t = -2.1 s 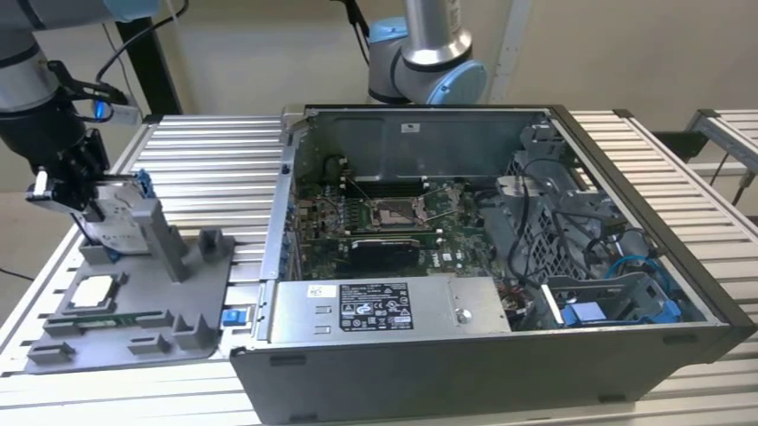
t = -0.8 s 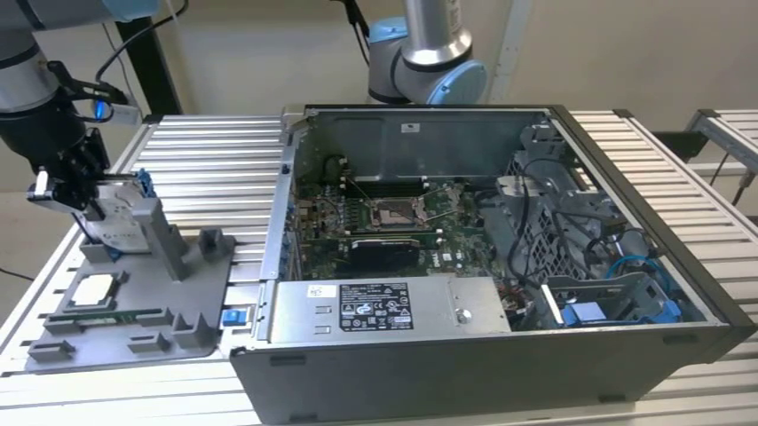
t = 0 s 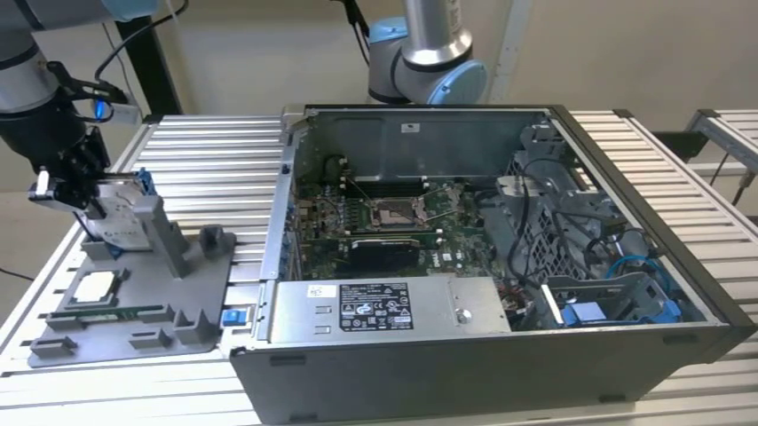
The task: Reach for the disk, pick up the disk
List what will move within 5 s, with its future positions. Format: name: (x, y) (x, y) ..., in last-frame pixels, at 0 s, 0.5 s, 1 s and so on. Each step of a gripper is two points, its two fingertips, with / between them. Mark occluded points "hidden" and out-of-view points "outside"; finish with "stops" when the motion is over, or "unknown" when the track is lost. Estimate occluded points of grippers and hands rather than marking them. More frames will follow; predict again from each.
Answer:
hard disk in blue caddy: (121, 213) (119, 209) (116, 203) (112, 196) (108, 188) (104, 182) (97, 171) (90, 159) (83, 143) (82, 135) (85, 134)
gripper: (106, 217)/(106, 217) (105, 215)/(105, 215) (101, 208)/(101, 208) (96, 201)/(96, 201) (92, 193)/(92, 193) (88, 186)/(88, 186) (82, 177)/(82, 177) (76, 166)/(76, 166) (68, 152)/(68, 152) (65, 145)/(65, 145) (69, 145)/(69, 145)

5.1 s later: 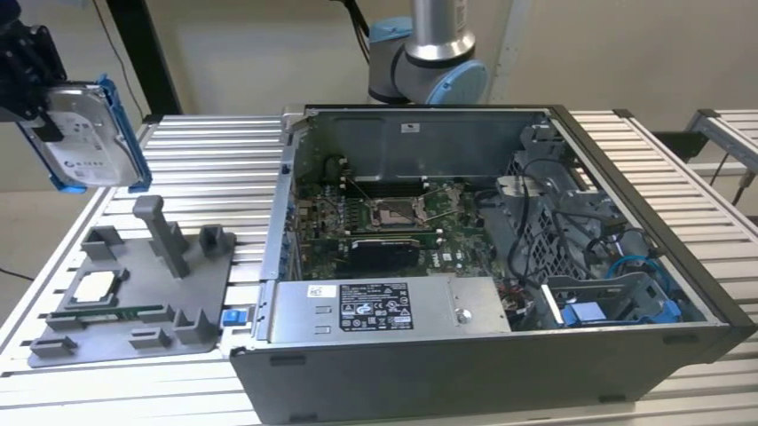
hard disk in blue caddy: (85, 134) (81, 124) (75, 115) (72, 107) (70, 102) (69, 99) (67, 96) (66, 92) (64, 89) (61, 83) (58, 76)
gripper: (70, 144)/(70, 144) (69, 138)/(69, 138) (63, 128)/(63, 128) (57, 118)/(57, 118) (55, 113)/(55, 113) (54, 113)/(54, 113) (54, 113)/(54, 113) (52, 109)/(52, 109) (49, 103)/(49, 103) (45, 97)/(45, 97) (42, 92)/(42, 92)

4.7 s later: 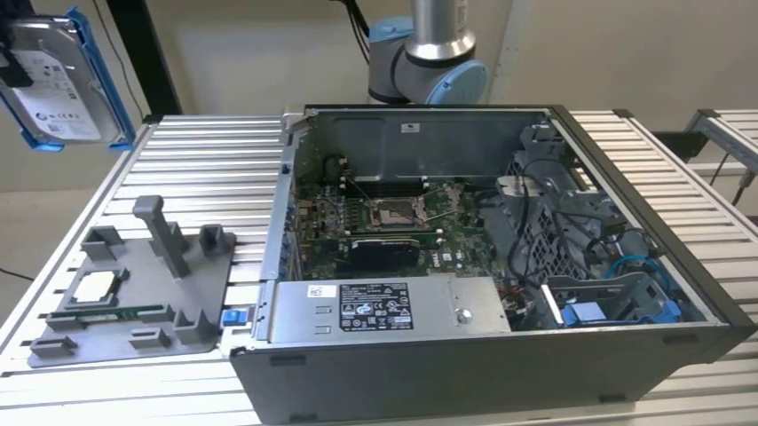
hard disk in blue caddy: (60, 80) (57, 74) (54, 67) (51, 60) (49, 56) (49, 54) (48, 51) (50, 48) (56, 48) (64, 47) (76, 47)
gripper: (44, 95)/(44, 95) (41, 89)/(41, 89) (38, 84)/(38, 84) (34, 77)/(34, 77) (31, 71)/(31, 71) (31, 68)/(31, 68) (29, 63)/(29, 63) (29, 63)/(29, 63) (36, 62)/(36, 62) (49, 62)/(49, 62) (62, 62)/(62, 62)

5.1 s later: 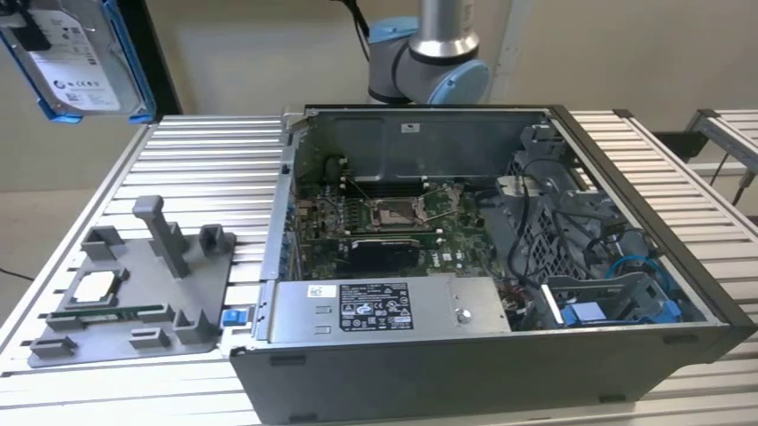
hard disk in blue caddy: (78, 47) (90, 47) (101, 46) (112, 46) (122, 46) (133, 45) (144, 45) (155, 45) (165, 44) (174, 44) (184, 44)
gripper: (65, 61)/(65, 61) (78, 61)/(78, 61) (91, 61)/(91, 61) (104, 60)/(104, 60) (116, 60)/(116, 60) (129, 60)/(129, 60) (140, 59)/(140, 59) (152, 59)/(152, 59) (162, 59)/(162, 59) (172, 59)/(172, 59) (183, 58)/(183, 58)

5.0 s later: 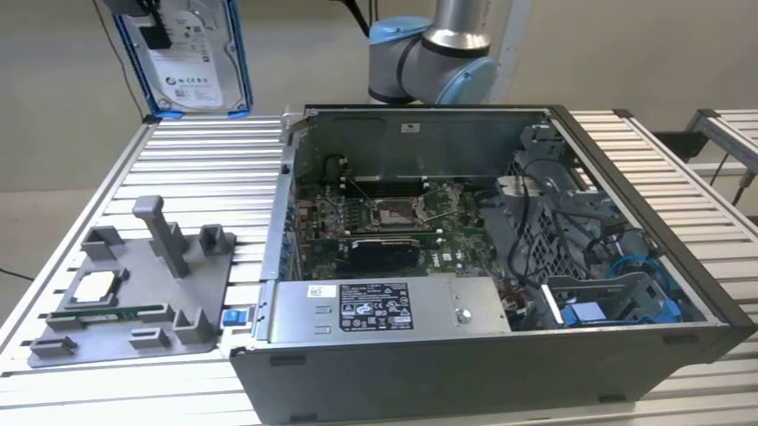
hard disk in blue caddy: (184, 44) (193, 43) (203, 43) (212, 42) (222, 42) (231, 42) (241, 41) (251, 41) (261, 40) (271, 40) (280, 40)
gripper: (183, 58)/(183, 58) (193, 58)/(193, 58) (203, 58)/(203, 58) (212, 57)/(212, 57) (223, 57)/(223, 57) (233, 57)/(233, 57) (243, 57)/(243, 57) (253, 56)/(253, 56) (263, 56)/(263, 56) (272, 56)/(272, 56) (282, 55)/(282, 55)

